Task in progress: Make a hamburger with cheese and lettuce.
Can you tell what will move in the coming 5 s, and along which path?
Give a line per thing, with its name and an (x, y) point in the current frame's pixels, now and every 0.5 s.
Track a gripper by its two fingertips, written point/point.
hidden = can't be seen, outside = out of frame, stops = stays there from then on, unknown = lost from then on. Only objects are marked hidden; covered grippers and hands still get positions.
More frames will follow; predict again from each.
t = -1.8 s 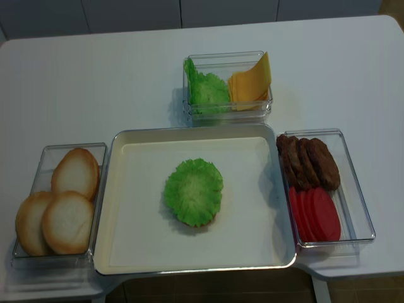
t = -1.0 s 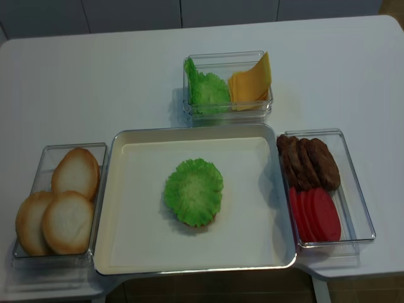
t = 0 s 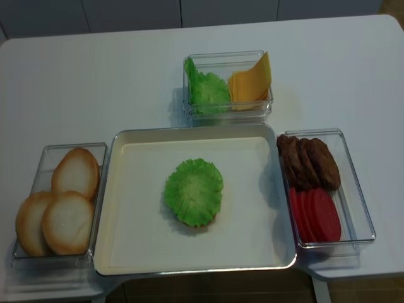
black robot gripper: outside outside (375, 77)/(390, 77) (345, 118)/(362, 116) (309, 168)/(328, 163) (283, 204)/(304, 198) (282, 207)/(303, 200) (285, 205)/(301, 200) stops

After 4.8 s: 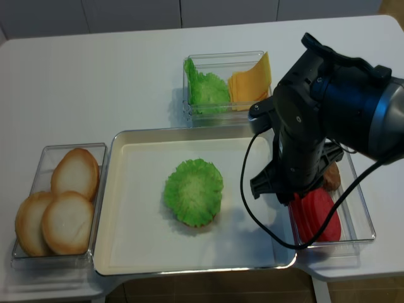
red tomato slice: (298, 215) (298, 215) (298, 215) (299, 215) (300, 215) (299, 213) (298, 209) (297, 206) (289, 184) (273, 169) (253, 168)
black robot gripper: (286, 205)/(301, 200) (287, 206)/(301, 202) (288, 206)/(300, 202) (290, 205)/(299, 202) (293, 203)/(299, 201) (293, 201)/(299, 199) (293, 195)/(299, 193) (293, 188)/(299, 187) (288, 165)/(295, 164) (272, 151)/(278, 149) (249, 151)/(255, 149)

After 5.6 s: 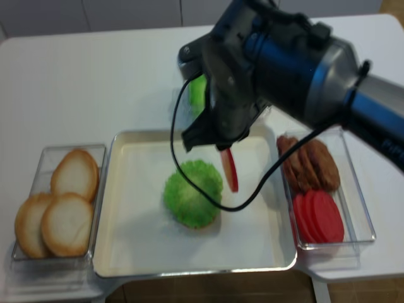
red tomato slice: (229, 167) (221, 171) (217, 171) (213, 171) (212, 170) (211, 168) (207, 171) (195, 185) stops
black robot gripper: (221, 150)/(228, 148) (214, 157)/(221, 154) (209, 158)/(216, 156) (206, 160)/(212, 157) (204, 159)/(211, 157) (203, 158)/(209, 156) (194, 165)/(210, 158) (184, 173)/(215, 160) (184, 178)/(217, 163) (243, 131)/(273, 122) (331, 89)/(364, 88)

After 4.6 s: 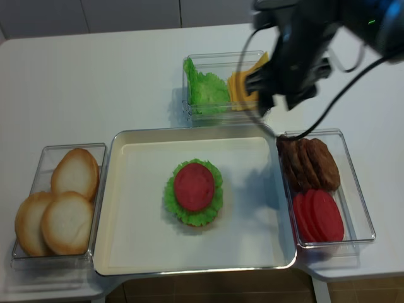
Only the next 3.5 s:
black robot gripper: (261, 116)/(290, 110) (347, 77)/(382, 76) outside outside outside outside outside outside

